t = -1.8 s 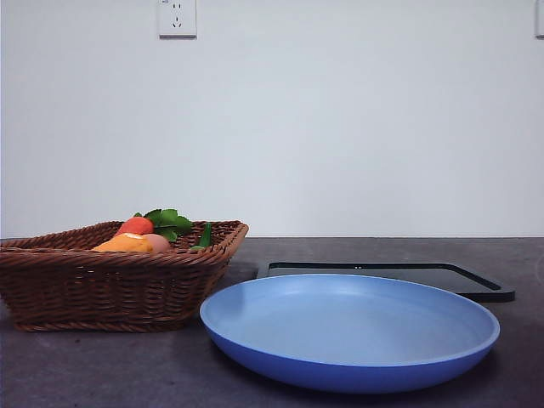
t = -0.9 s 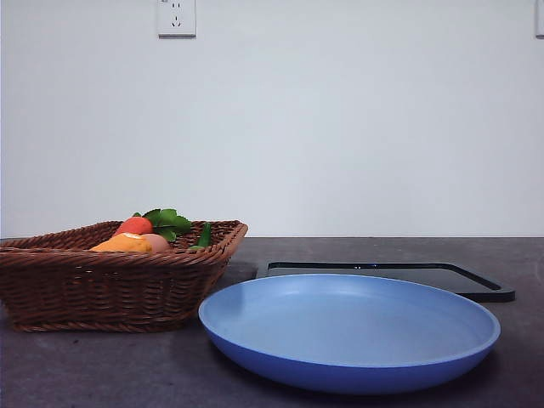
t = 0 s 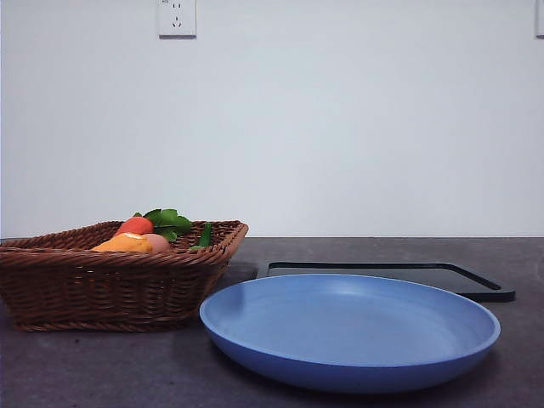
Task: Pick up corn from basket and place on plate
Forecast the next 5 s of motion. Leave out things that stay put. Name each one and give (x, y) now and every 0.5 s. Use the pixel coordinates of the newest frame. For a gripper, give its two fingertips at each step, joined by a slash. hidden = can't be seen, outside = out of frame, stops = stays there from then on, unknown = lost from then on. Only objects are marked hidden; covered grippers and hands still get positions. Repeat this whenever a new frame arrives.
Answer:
blue plate: (349, 331) (349, 331) (349, 331) (349, 332) (353, 328) (409, 218) (445, 128) (445, 128) (438, 129) (397, 190) (378, 209)
orange-yellow corn cob: (116, 256) (116, 256) (116, 256) (116, 256) (116, 256) (116, 256) (116, 256) (114, 256) (118, 234) (236, 108) (306, 141)
left gripper: outside outside outside outside outside (15, 129)/(67, 89) (72, 232)/(130, 224) (80, 273)/(135, 270) (97, 253)/(137, 250) (223, 139)/(262, 115) (284, 168)/(333, 152)
right gripper: outside outside (491, 158)/(532, 189) (436, 281)/(468, 307) (445, 308)/(455, 315) (498, 194)/(507, 204) (541, 107)/(542, 119) (540, 107)/(542, 119) (533, 111)/(540, 122) (487, 185)/(494, 194) (467, 209)/(474, 217)

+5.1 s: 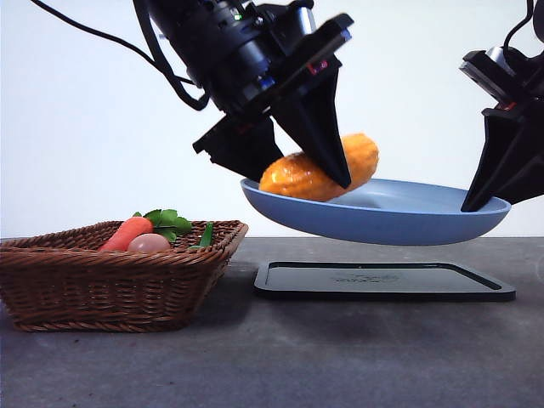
blue plate: (376, 210) (373, 218) (380, 218) (382, 222) (377, 267) stops
orange-yellow corn cob: (320, 170) (333, 194) (386, 203) (397, 213) (390, 258) stops
left gripper: (293, 194)/(347, 184) (298, 206)/(360, 194) (314, 114)/(369, 77) (279, 91)/(330, 52) (280, 90)/(330, 52) (277, 91)/(326, 54) (275, 91)/(303, 70) (278, 88)/(288, 81) (259, 81)/(266, 77) outside outside
right gripper: (465, 210)/(472, 218) (463, 213)/(470, 221) (466, 215)/(472, 222) (462, 214)/(468, 221) (451, 263)/(458, 269) (444, 239)/(474, 258) (474, 73)/(490, 87) (477, 13)/(485, 20) (480, 16)/(488, 22) stops

